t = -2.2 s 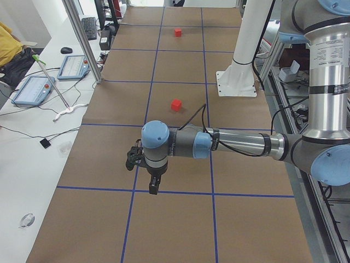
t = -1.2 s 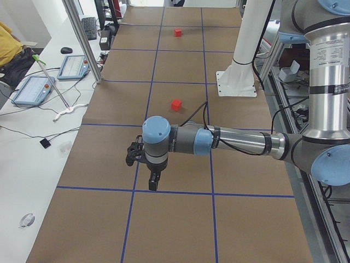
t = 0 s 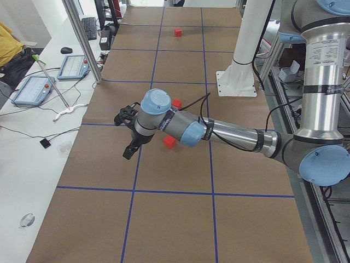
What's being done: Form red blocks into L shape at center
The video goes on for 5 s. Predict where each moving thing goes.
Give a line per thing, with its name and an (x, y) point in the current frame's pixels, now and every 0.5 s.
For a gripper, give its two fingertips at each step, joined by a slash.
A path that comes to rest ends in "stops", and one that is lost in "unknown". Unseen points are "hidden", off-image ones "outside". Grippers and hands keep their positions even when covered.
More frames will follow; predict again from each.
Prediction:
red cube: (178, 33) (178, 33) (178, 33) (178, 33) (178, 33) (175, 34) (171, 35) (168, 41) (167, 58) (171, 69) (176, 77)
robot's right gripper: (165, 1)/outside (169, 11)/(166, 7) (176, 18)/(173, 15) (179, 27)/(176, 23) (179, 33)/(176, 28) (178, 34)/(176, 30) (175, 34)/(173, 32) (166, 43)/(165, 41) (167, 60)/(167, 57) (173, 75)/(173, 71) (178, 81)/(178, 76)

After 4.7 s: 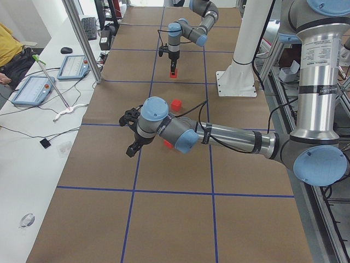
red cube: (173, 74) (178, 78) (180, 80) (181, 80) (181, 80) (181, 81) (181, 81) hidden hidden hidden hidden
robot's left gripper: (132, 154)/(146, 141) (132, 154)/(146, 141) (132, 155)/(146, 142) (132, 155)/(146, 142) (132, 155)/(146, 142) (132, 151)/(145, 138) (138, 127)/(149, 115) (156, 109)/(164, 99) (169, 105)/(176, 96) (173, 106)/(180, 98) (173, 107)/(180, 99)
robot's right gripper: (175, 78)/(175, 74) (179, 81)/(179, 76) (180, 81)/(180, 77) (180, 82)/(180, 77) (180, 82)/(181, 75) (175, 76)/(176, 68) (161, 52)/(162, 46) (156, 29)/(155, 24) (160, 21)/(158, 16) stops

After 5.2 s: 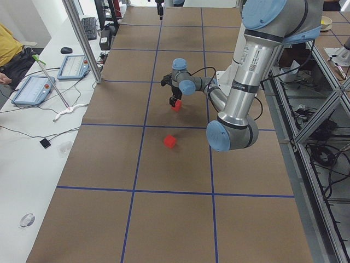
red cube: (176, 105) (178, 98) (175, 80) (171, 73) (170, 72) (171, 75) (172, 77) (173, 79) stops
robot's left gripper: (173, 107)/(179, 100) (175, 101)/(179, 97) (173, 82)/(176, 77) (168, 73)/(170, 68) (169, 76)/(170, 71) (170, 77)/(171, 73) (172, 81)/(173, 76) stops

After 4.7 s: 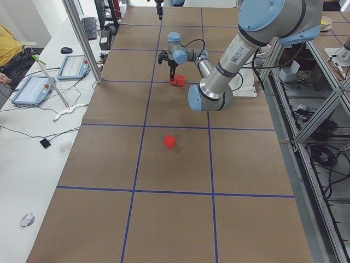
robot's left gripper: (172, 81)/(173, 77) (172, 81)/(173, 77) (172, 82)/(173, 77) (173, 82)/(173, 77) (173, 82)/(174, 77) (173, 82)/(174, 77) (173, 82)/(174, 76) (174, 79)/(176, 71) (173, 85)/(179, 77) (163, 109)/(171, 101) (165, 133)/(174, 122)

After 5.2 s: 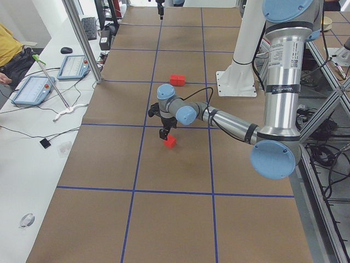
red cube: (170, 141) (170, 141) (170, 141) (170, 141) (170, 141) (170, 141) (170, 135) (164, 120) (158, 105) (155, 95) (155, 88)
robot's left gripper: (166, 139)/(174, 128) (164, 146)/(171, 134) (164, 145)/(172, 134) (166, 145)/(172, 135) (167, 145)/(174, 135) (169, 145)/(174, 138) (169, 139)/(173, 133) (163, 120)/(169, 115) (153, 104)/(161, 101) (151, 92)/(159, 91) (151, 90)/(159, 91)

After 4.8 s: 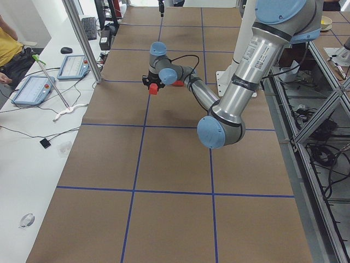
red cube: (153, 89) (160, 87) (166, 84) (173, 82) (174, 82) stops
robot's left gripper: (149, 89)/(157, 90) (159, 88)/(167, 89) (167, 83)/(174, 83) (170, 82)/(177, 82) stops

